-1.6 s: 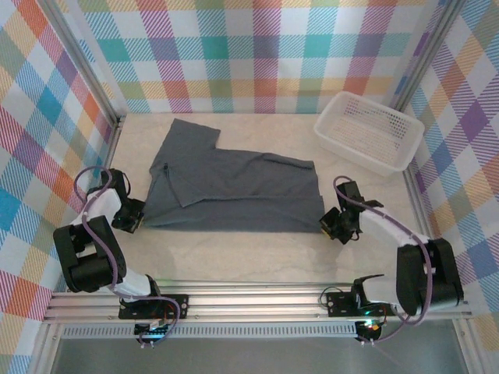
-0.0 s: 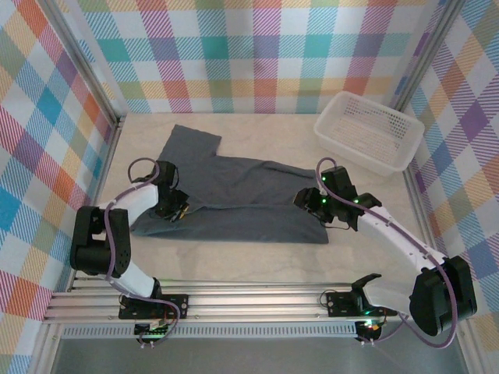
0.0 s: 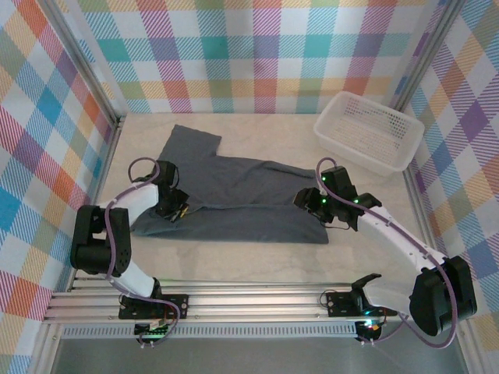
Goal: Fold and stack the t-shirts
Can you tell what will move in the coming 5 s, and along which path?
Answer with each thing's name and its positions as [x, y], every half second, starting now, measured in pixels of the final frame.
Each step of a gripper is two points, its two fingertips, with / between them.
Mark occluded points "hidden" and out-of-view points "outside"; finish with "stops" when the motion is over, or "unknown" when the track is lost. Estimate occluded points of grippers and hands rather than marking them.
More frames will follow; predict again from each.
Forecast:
dark grey t-shirt: [228, 195] [228, 195] [228, 195] [228, 195] [228, 195] [228, 195] [228, 196] [229, 197] [229, 207] [230, 215] [230, 215]
robot's left gripper: [183, 212]/[184, 211] [190, 193]/[190, 192] [201, 180]/[201, 180] [199, 182]/[210, 177] [183, 185]/[192, 178] [179, 172]/[187, 165] [164, 216]/[170, 210] [165, 234]/[169, 228] [165, 251]/[169, 244] [158, 167]/[166, 158] [162, 150]/[171, 143]
robot's right gripper: [297, 201]/[308, 209] [297, 202]/[308, 209] [297, 202]/[308, 209] [297, 201]/[309, 209] [300, 169]/[309, 176] [308, 172]/[315, 179] [285, 202]/[294, 206] [292, 227]/[301, 232] [306, 245]/[317, 252] [310, 189]/[321, 197] [300, 169]/[311, 176]

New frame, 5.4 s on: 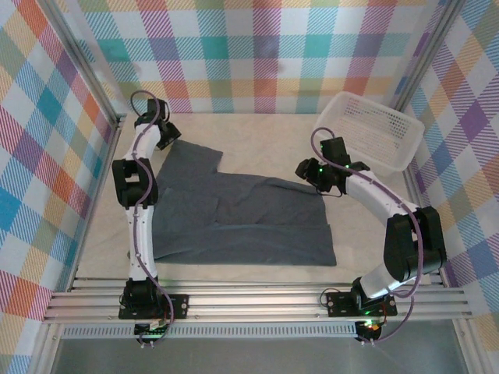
dark grey t-shirt: [230, 215] [230, 215] [230, 215] [230, 214] [230, 213] [233, 217] [236, 221] [237, 226] [237, 230] stops
robot's left gripper: [167, 143]/[176, 136] [176, 144]/[178, 144] [178, 142]/[178, 142] [175, 137]/[175, 137] [175, 134]/[175, 134] [175, 133]/[175, 133] [162, 153]/[162, 153] [141, 186]/[141, 185] [134, 206]/[134, 205] [131, 216]/[131, 216] [140, 230]/[140, 230]
robot's right gripper: [300, 172]/[310, 179] [305, 175]/[315, 182] [319, 183]/[325, 191] [317, 184]/[321, 195] [315, 184]/[317, 192] [316, 189]/[316, 189] [320, 181]/[320, 181] [327, 192]/[327, 192] [328, 202]/[328, 202] [328, 209]/[328, 209] [330, 211]/[333, 215]

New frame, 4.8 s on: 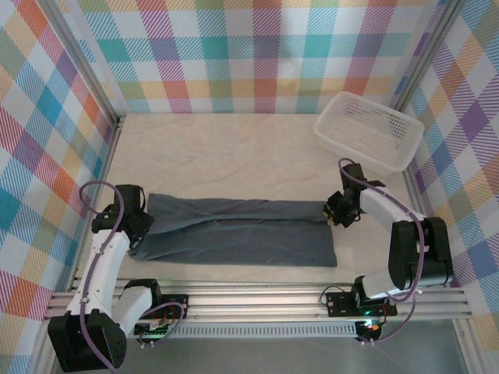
robot's left gripper: [138, 230]/[138, 230] [141, 228]/[141, 228] [143, 228]/[143, 228] [145, 235]/[145, 235] [145, 238]/[145, 238] [146, 237]/[146, 237] [156, 239]/[156, 239] [163, 248]/[163, 248] [155, 251]/[166, 238] [165, 207]/[172, 199] [146, 205]/[156, 194]
robot's right gripper: [327, 215]/[330, 218] [327, 209]/[331, 215] [313, 211]/[317, 215] [319, 212]/[323, 217] [320, 210]/[324, 214] [321, 209]/[324, 213] [321, 209]/[325, 213] [321, 209]/[325, 212] [323, 205]/[328, 210] [298, 206]/[305, 210] [309, 201]/[316, 206]

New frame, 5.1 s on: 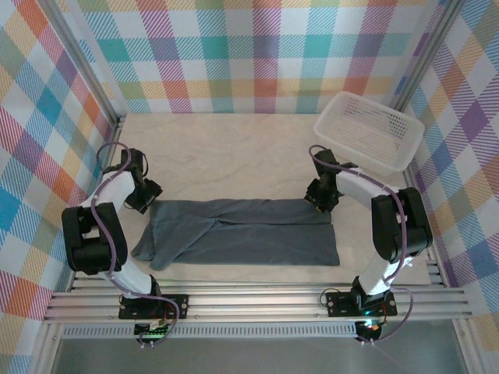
dark grey t-shirt: [238, 232] [238, 232] [237, 232] [237, 232] [236, 232] [236, 231] [236, 231] [246, 226] [252, 218] stops
robot's left gripper: [146, 207]/[155, 197] [146, 206]/[152, 199] [146, 203]/[146, 203] [137, 207]/[137, 207] [141, 205]/[141, 205] [142, 205]/[142, 205] [142, 203]/[142, 203] [151, 201]/[151, 201] [164, 187]/[164, 187] [151, 187]/[159, 176] [181, 200]/[190, 192]
robot's right gripper: [310, 201]/[316, 206] [310, 201]/[316, 206] [311, 200]/[317, 205] [314, 202]/[318, 206] [326, 205]/[326, 205] [319, 191]/[325, 195] [321, 200]/[323, 201] [336, 198]/[336, 198] [342, 188]/[342, 188] [338, 183]/[345, 188] [319, 188]/[327, 193]

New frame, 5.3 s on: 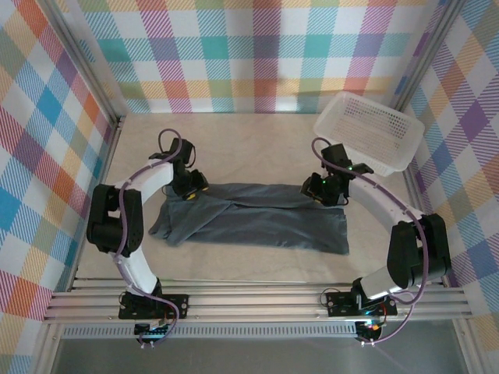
robot's left gripper: [194, 194]/[204, 189] [200, 193]/[208, 190] [200, 194]/[206, 192] [203, 196]/[203, 196] [199, 205]/[209, 201] [200, 201]/[210, 194] [203, 197]/[207, 194] [202, 199]/[206, 195] [204, 202]/[204, 202] [217, 214]/[217, 214] [230, 222]/[230, 222]
robot's right gripper: [304, 193]/[313, 198] [301, 193]/[310, 198] [301, 193]/[310, 198] [301, 192]/[310, 197] [301, 192]/[310, 196] [301, 191]/[310, 196] [300, 191]/[309, 196] [291, 187]/[300, 192] stops

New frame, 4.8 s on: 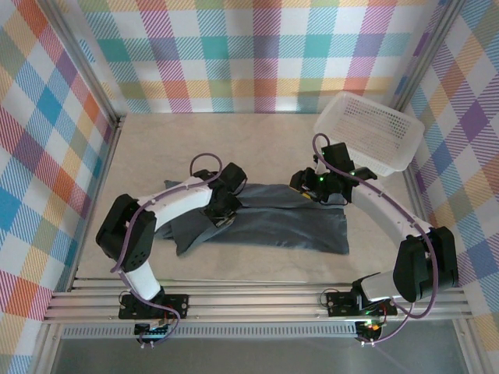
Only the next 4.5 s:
robot's left gripper: [229, 219]/[229, 219] [234, 225]/[234, 225] [230, 231]/[243, 222] [200, 239]/[205, 235] [172, 244]/[181, 234] [176, 231]/[182, 225] [177, 230]/[180, 227] [177, 218]/[177, 218] [171, 204]/[171, 204] [156, 209]/[167, 200]
robot's right gripper: [291, 186]/[299, 191] [291, 186]/[299, 192] [290, 187]/[299, 192] [290, 188]/[298, 193] [288, 189]/[296, 194] [288, 200]/[296, 205] [287, 200]/[296, 205] [287, 199]/[295, 204] [287, 196]/[295, 202] [301, 192]/[309, 198]

